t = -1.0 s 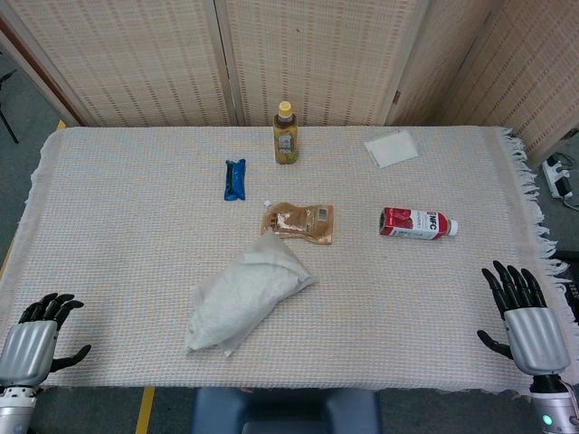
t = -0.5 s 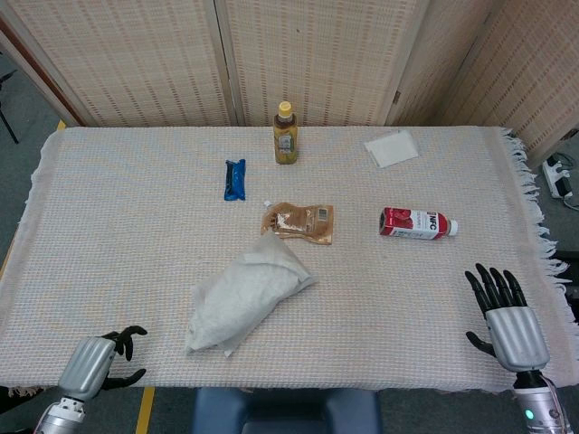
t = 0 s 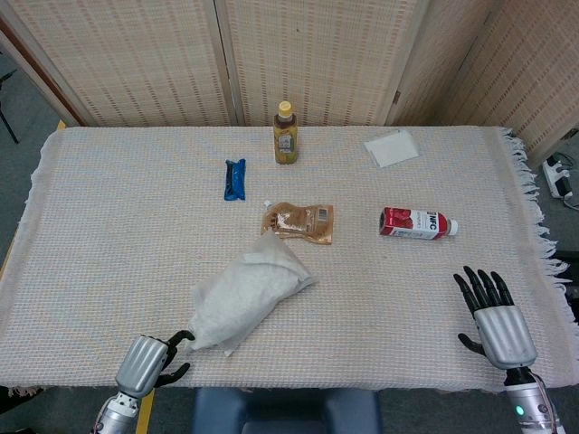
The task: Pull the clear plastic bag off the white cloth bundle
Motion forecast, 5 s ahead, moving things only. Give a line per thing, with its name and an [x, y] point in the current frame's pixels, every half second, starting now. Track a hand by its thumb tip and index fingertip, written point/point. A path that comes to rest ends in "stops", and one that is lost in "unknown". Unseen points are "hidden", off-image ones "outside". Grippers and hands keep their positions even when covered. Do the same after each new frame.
white cloth bundle: [246, 294] [246, 294] [246, 294] [246, 294] [246, 293] [247, 293] [248, 291] [248, 289] [249, 288] [242, 293] [203, 303]
clear plastic bag: [251, 291] [251, 291] [251, 291] [251, 291] [251, 291] [251, 291] [252, 289] [252, 288] [253, 286] [274, 279] [320, 271]
left robot hand: [188, 364]/[194, 338] [200, 356]/[202, 339] [203, 349]/[205, 336] [205, 345]/[206, 337] [205, 342]/[206, 334] [204, 338]/[206, 330] [204, 335]/[206, 328] [204, 333]/[204, 325] [201, 329]/[203, 322] [171, 316]/[172, 309] [130, 306]/[128, 290]
right robot hand: [459, 335]/[455, 275] [459, 339]/[452, 278] [452, 343]/[445, 281] [418, 330]/[411, 286] [361, 299]/[360, 285] [328, 284]/[330, 278] [316, 284]/[318, 277] [312, 283]/[312, 275] [314, 282]/[317, 278] [337, 275]/[341, 270] [385, 271]/[388, 266]

